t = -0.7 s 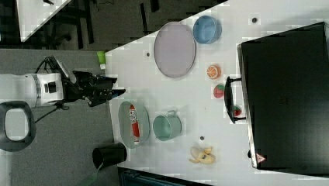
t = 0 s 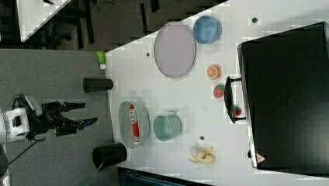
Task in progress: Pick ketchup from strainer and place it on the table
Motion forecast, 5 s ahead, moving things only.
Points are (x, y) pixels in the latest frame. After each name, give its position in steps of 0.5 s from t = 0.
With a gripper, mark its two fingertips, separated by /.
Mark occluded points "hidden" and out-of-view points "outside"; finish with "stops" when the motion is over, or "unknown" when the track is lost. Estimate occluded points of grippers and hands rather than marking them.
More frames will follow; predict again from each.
red ketchup bottle: (135, 123) (135, 123) (135, 123) (135, 123) (135, 123) (136, 123) (133, 124) (120, 123) (134, 112) (150, 101) (173, 96)
black robot gripper: (85, 105)/(98, 119) (87, 122)/(97, 128) (99, 126)/(108, 127) (118, 127)/(124, 126) (132, 128)/(136, 127) (138, 125)/(140, 124) (137, 124)/(138, 123) (124, 123)/(126, 123) (136, 112)/(140, 115) (150, 100)/(155, 107) (171, 95)/(176, 105)

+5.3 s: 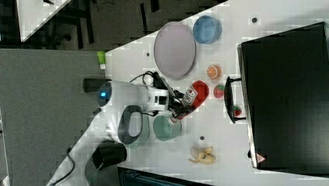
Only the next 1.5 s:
black robot gripper: (189, 98)/(193, 108) (172, 98)/(181, 111) (147, 95)/(158, 112) (108, 90)/(118, 108)

